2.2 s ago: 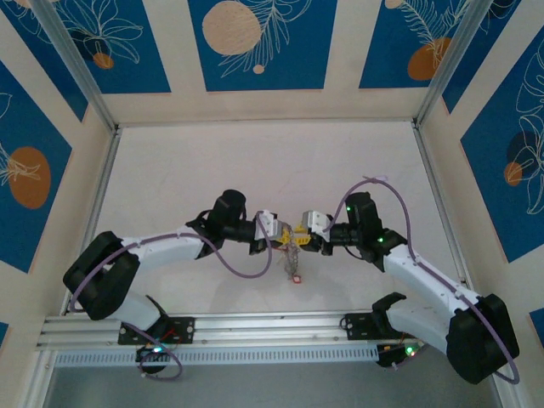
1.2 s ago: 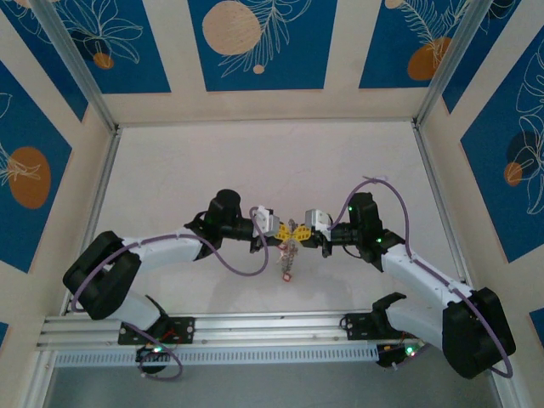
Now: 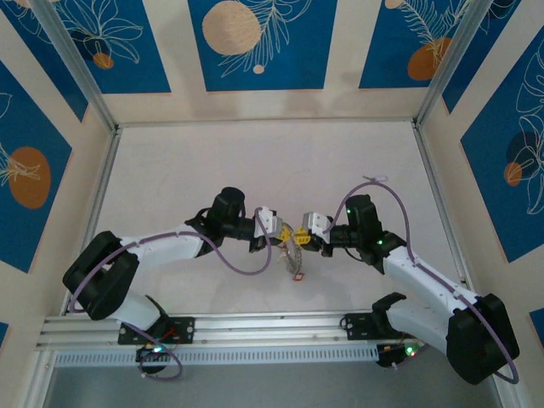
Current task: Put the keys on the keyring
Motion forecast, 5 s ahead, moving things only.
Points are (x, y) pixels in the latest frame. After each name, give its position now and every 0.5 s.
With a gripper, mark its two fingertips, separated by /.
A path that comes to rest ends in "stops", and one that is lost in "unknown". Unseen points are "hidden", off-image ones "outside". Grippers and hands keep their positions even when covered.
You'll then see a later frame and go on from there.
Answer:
key with red tag: (298, 276) (295, 277) (291, 278) (291, 279) (291, 279) (291, 279) (291, 279) (291, 279) (291, 279) (289, 281) (287, 283)
key with lavender tag: (376, 179) (376, 179) hidden (376, 179) hidden (376, 179) (376, 179) hidden (364, 186) (352, 188) (343, 190)
robot's right gripper: (295, 239)/(295, 234) (298, 231)/(300, 220) (353, 168)/(366, 172) (367, 165)/(378, 170) (372, 178)/(382, 180) (374, 179)/(381, 181) (375, 177)/(378, 177) (372, 178)/(377, 179) (361, 181)/(366, 182) (320, 192)/(325, 193) (303, 181)/(312, 182)

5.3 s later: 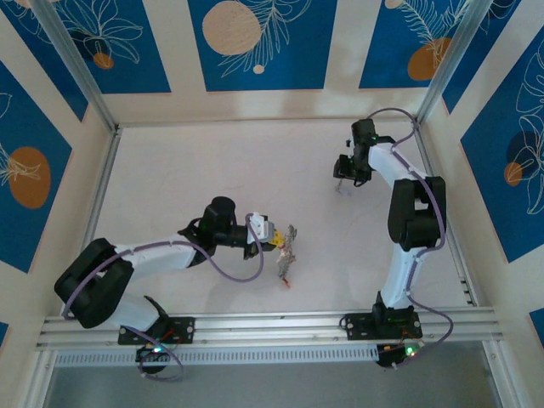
key with lavender tag: (343, 190) (343, 190) (343, 190) hidden hidden hidden (264, 217) stops
robot's left gripper: (283, 240)/(283, 240) (283, 240)/(283, 240) (283, 240)/(283, 240) (284, 240)/(284, 240) (284, 240)/(284, 240) (283, 240)/(283, 240) (283, 240)/(283, 240) (283, 239)/(283, 239) (283, 239)/(283, 239) (283, 239)/(283, 239) (268, 223)/(272, 240)
robot's right gripper: (338, 175)/(349, 177) (335, 186)/(346, 185) (337, 191)/(345, 190) (339, 190)/(340, 190) (297, 198)/(298, 198) (270, 218)/(278, 215) (305, 209)/(311, 202) (295, 244)/(294, 232) (290, 247)/(290, 239) (287, 242)/(287, 239) (287, 242)/(287, 241)

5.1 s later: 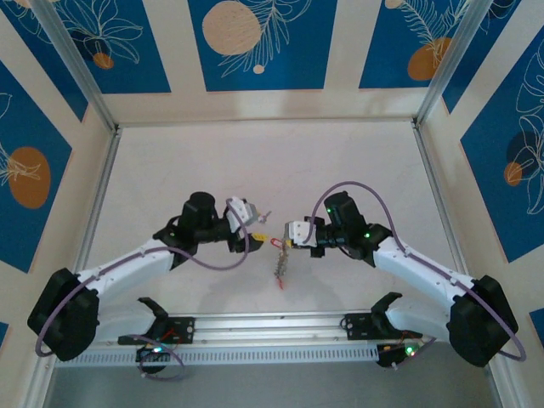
large metal keyring: (283, 252) (285, 249) (298, 251) (303, 246) (307, 244) stops
key with red tag: (280, 283) (273, 271) (297, 276) (308, 270) (314, 266) stops
robot's left gripper: (260, 216)/(267, 236) (234, 208)/(254, 211) (238, 217)/(253, 217) (256, 218)/(264, 219) (258, 224)/(265, 223) (260, 222)/(265, 220) (260, 223)/(265, 221) (263, 219)/(265, 218) stops
robot's right gripper: (288, 240)/(288, 239) (296, 232)/(296, 231) (311, 235)/(311, 235) (313, 228)/(313, 228) stops

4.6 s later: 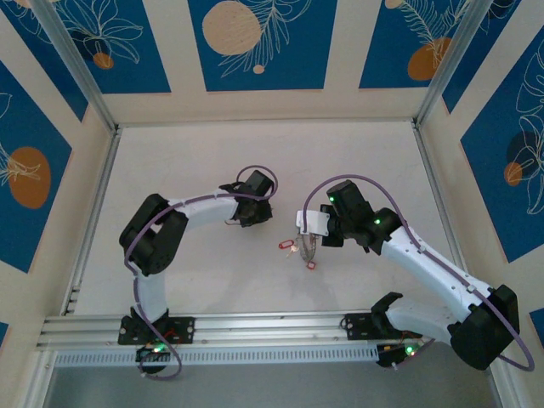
large metal keyring: (307, 242) (306, 242) (303, 241) (295, 240) (290, 240) (284, 240) stops
key with red tag: (288, 247) (288, 246) (289, 246) (288, 246) (285, 246) (283, 246) (281, 247) stops
key with red tag: (311, 265) (310, 266) (305, 270) (294, 272) (287, 271) (279, 270) (277, 270) (279, 272) (279, 274) (281, 274) (284, 275)
key with lavender tag: hidden hidden (277, 211) (281, 224) (282, 225) (283, 225) (283, 226) (282, 228) (281, 229) (282, 232) (283, 234)
robot's left gripper: (262, 217)/(263, 217) (265, 215)/(265, 215) (276, 201)/(276, 201) (284, 222)/(284, 222) (285, 220)/(285, 220) (283, 222)/(283, 222) (283, 227)/(283, 227) (281, 223)/(281, 223) (280, 225)/(280, 225) stops
robot's right gripper: (315, 225)/(315, 225) (314, 226)/(314, 225) (309, 229)/(309, 229) (299, 234)/(299, 233) (291, 230)/(291, 229) (289, 230)/(289, 229) (286, 234)/(286, 233) stops

